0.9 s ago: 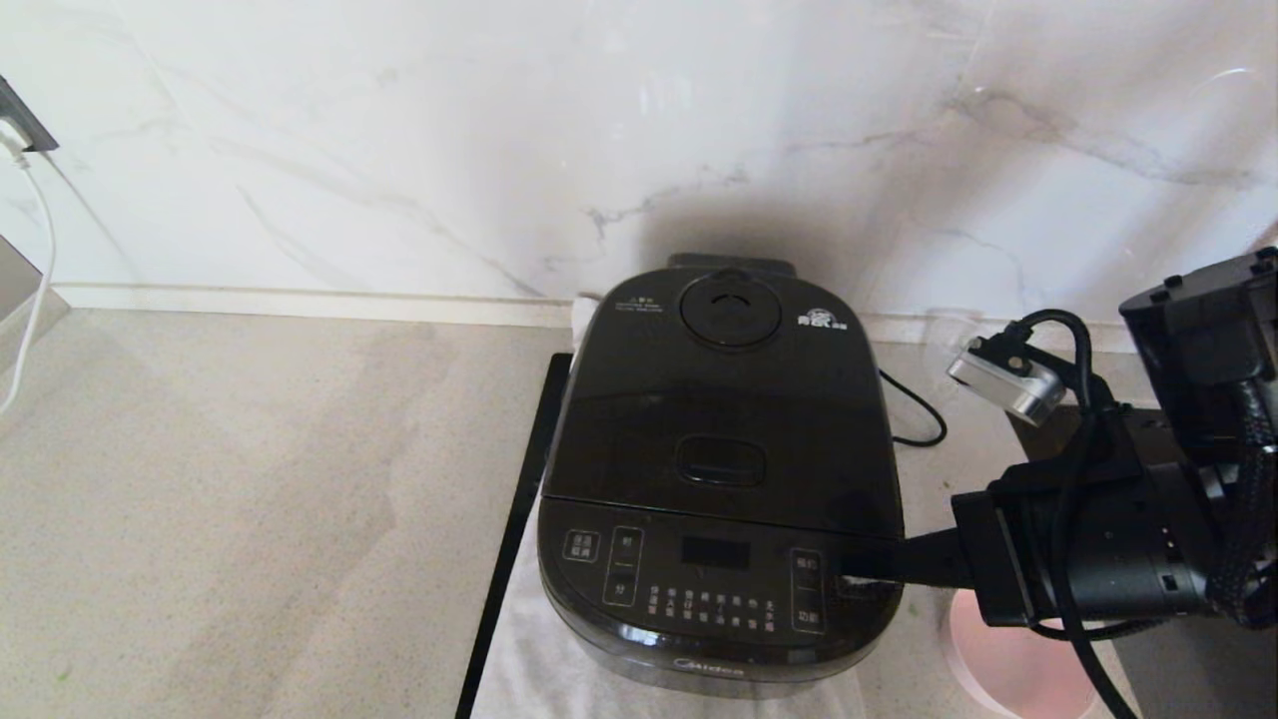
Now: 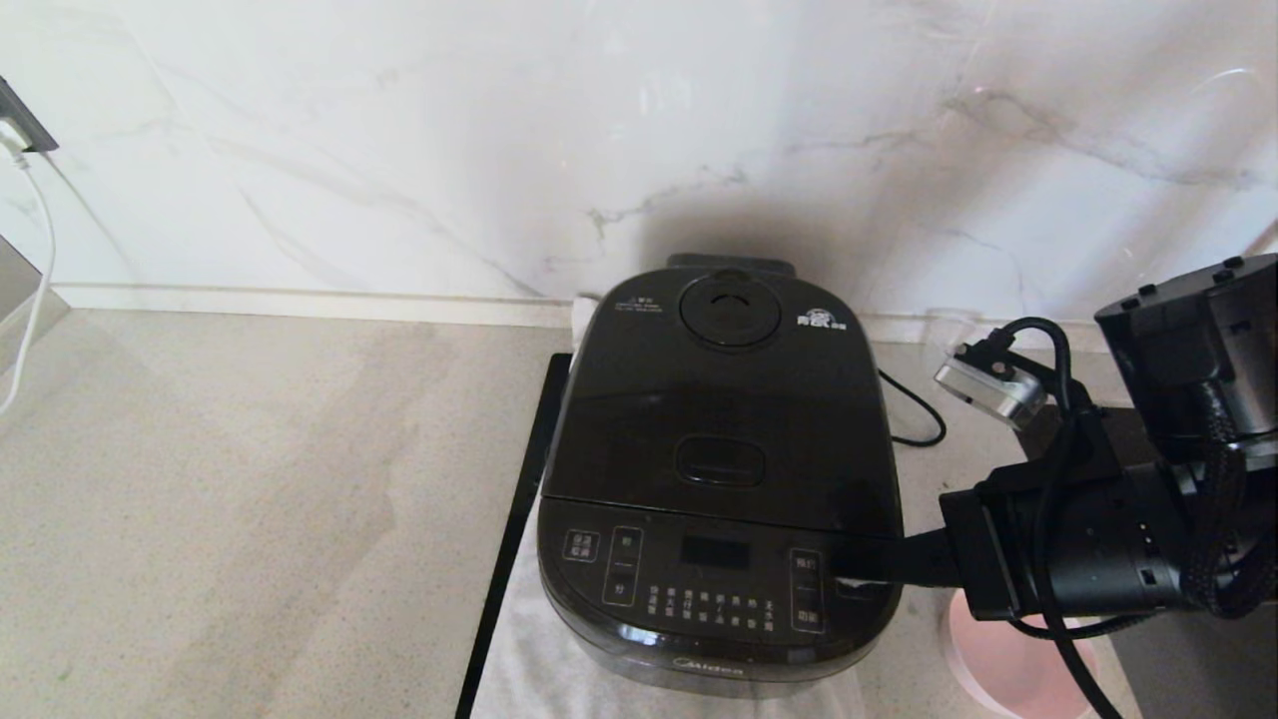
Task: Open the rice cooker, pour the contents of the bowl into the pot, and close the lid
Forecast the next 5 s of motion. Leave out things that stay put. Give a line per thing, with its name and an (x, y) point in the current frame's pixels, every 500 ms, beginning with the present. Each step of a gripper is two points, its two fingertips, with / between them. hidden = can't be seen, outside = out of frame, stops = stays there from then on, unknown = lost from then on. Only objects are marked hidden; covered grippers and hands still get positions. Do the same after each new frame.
right gripper: (833, 557)/(833, 569) (831, 560)/(831, 572) (831, 561)/(831, 573) (836, 564)/(836, 576) (874, 500)/(874, 512) outside outside outside outside outside outside

